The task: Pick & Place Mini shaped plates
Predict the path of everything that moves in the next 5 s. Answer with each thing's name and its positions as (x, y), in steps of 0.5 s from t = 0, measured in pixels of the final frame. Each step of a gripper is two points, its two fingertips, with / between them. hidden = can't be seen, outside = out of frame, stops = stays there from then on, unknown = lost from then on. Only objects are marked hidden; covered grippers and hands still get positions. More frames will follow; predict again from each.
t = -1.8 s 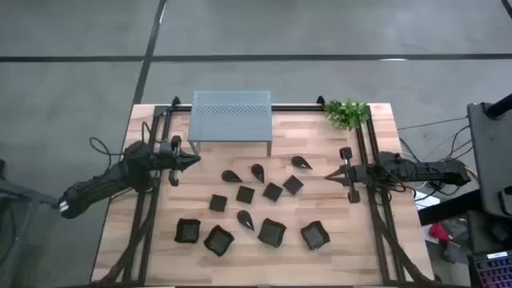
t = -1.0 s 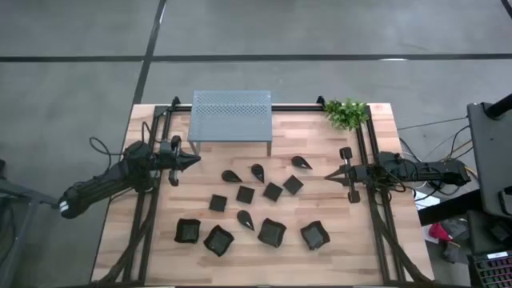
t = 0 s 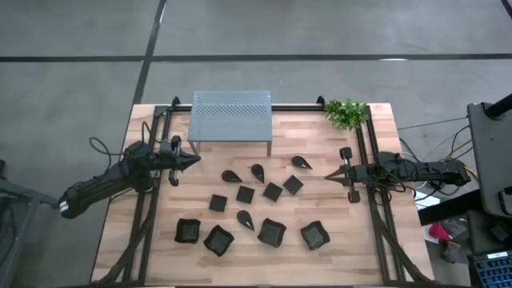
robot's right gripper: (324, 179)/(324, 178) (324, 177)/(324, 177) (323, 165)/(323, 165) (327, 177)/(327, 177) (334, 173)/(334, 173) (328, 178)/(328, 178) (329, 195)/(329, 195) (328, 236)/(325, 230) (328, 247)/(326, 240) (323, 248)/(322, 243) (322, 247)/(321, 243)

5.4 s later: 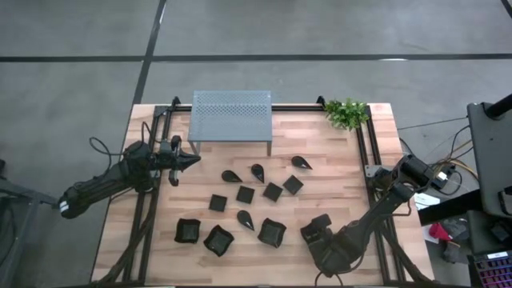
black wavy square bowl: (315, 235) (308, 225) (283, 199) (263, 152) (257, 111) (256, 103) stops
robot's right gripper: (321, 246)/(320, 243) (315, 236)/(315, 236) (291, 208)/(291, 208) (270, 162)/(270, 162) (262, 119)/(262, 119) (261, 110)/(261, 110) (257, 110)/(257, 110) (260, 110)/(260, 110) (260, 111)/(260, 111) (259, 115)/(259, 112) (261, 118)/(261, 113)

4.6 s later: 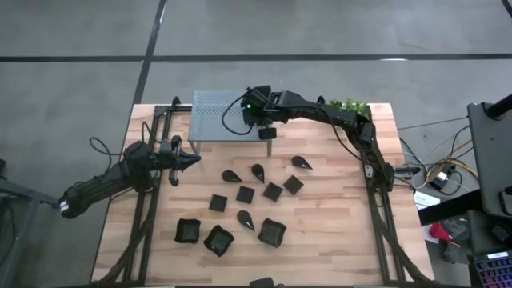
robot's right gripper: (259, 116)/(258, 112) (262, 118)/(261, 114) (255, 135)/(254, 130) (255, 165)/(253, 161) (260, 205)/(259, 202) (270, 229)/(268, 225) (271, 242)/(270, 238) (269, 249)/(268, 238) (268, 250)/(267, 241) (268, 250)/(267, 242) (268, 247)/(268, 246)

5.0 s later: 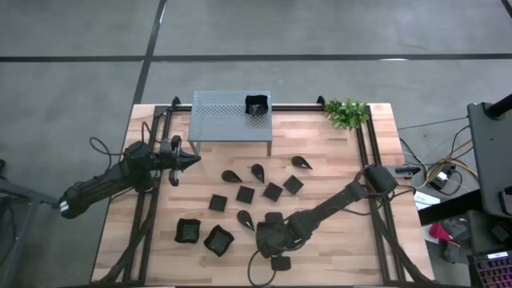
black wavy square bowl: (270, 233) (270, 227) (265, 215) (260, 203) (257, 191) (256, 166) (253, 125) (256, 102) (257, 96) stops
robot's right gripper: (268, 247)/(268, 246) (269, 235)/(269, 235) (262, 218)/(262, 218) (259, 204)/(259, 204) (260, 201)/(260, 201) (259, 179)/(259, 179) (253, 137)/(253, 137) (256, 107)/(256, 107) stops

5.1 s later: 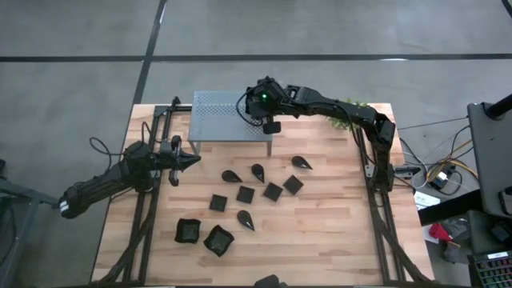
robot's right gripper: (258, 108)/(257, 107) (257, 111)/(256, 106) (247, 134)/(246, 127) (239, 170)/(237, 163) (239, 207)/(236, 202) (240, 229)/(237, 225) (244, 251)/(241, 247) (250, 242)/(245, 235) (279, 218)/(276, 213) (293, 201)/(291, 197) (298, 194)/(296, 191)

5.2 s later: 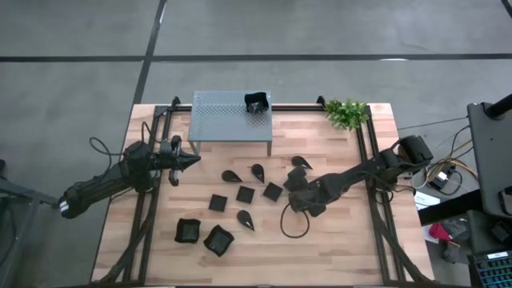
small black square plate: (293, 185) (293, 185) (293, 185) (293, 185) (292, 183) (290, 182) (275, 175) (265, 154) (260, 130) (260, 125) (258, 125)
robot's right gripper: (297, 193)/(295, 189) (299, 192)/(296, 189) (297, 191)/(296, 188) (296, 191)/(295, 188) (296, 191)/(295, 189) (294, 189)/(294, 189) (278, 186)/(277, 186) (263, 155)/(263, 155) (262, 132)/(262, 132) stops

